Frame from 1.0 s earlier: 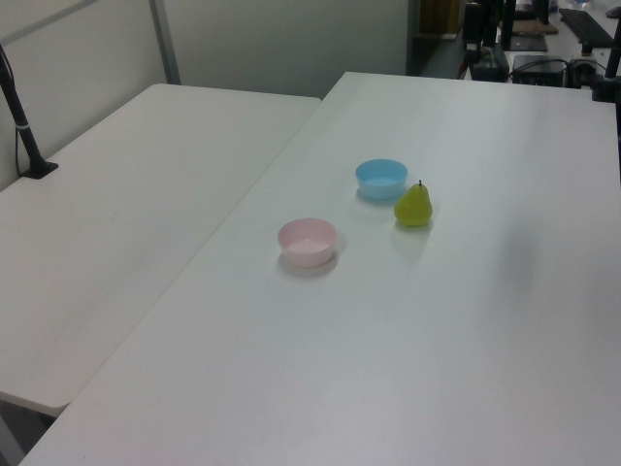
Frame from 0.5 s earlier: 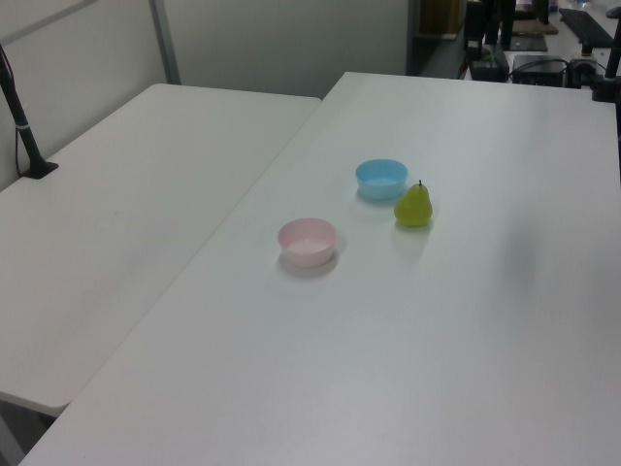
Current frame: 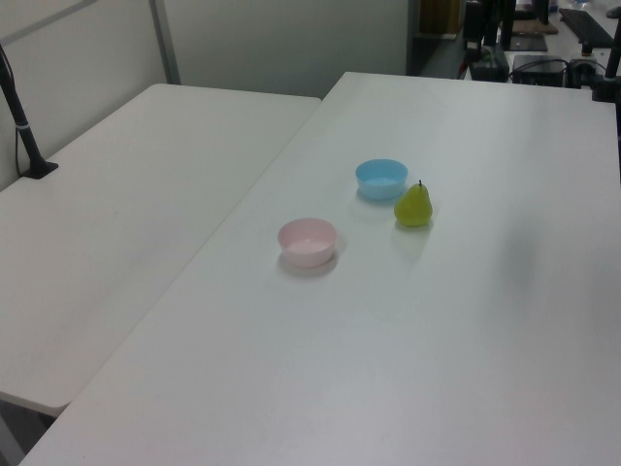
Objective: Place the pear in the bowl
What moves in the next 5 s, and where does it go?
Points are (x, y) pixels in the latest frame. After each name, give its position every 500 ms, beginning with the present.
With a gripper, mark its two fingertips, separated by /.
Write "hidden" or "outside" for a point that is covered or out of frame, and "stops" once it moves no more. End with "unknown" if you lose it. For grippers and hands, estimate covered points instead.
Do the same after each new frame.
green pear: (413, 207) (413, 207) (413, 207) (413, 207) (413, 205) (411, 196) (382, 162) (335, 180) (306, 221) (301, 237) (300, 240)
gripper: (489, 48)/(473, 63) (455, 82)/(443, 98) (418, 148)/(408, 169) (410, 182)/(403, 207) (415, 197)/(410, 222) (412, 196)/(408, 215) (385, 155)/(379, 171) (331, 178)/(318, 193) (309, 225)/(295, 241) (309, 210)/(288, 232) (374, 130)/(351, 147)

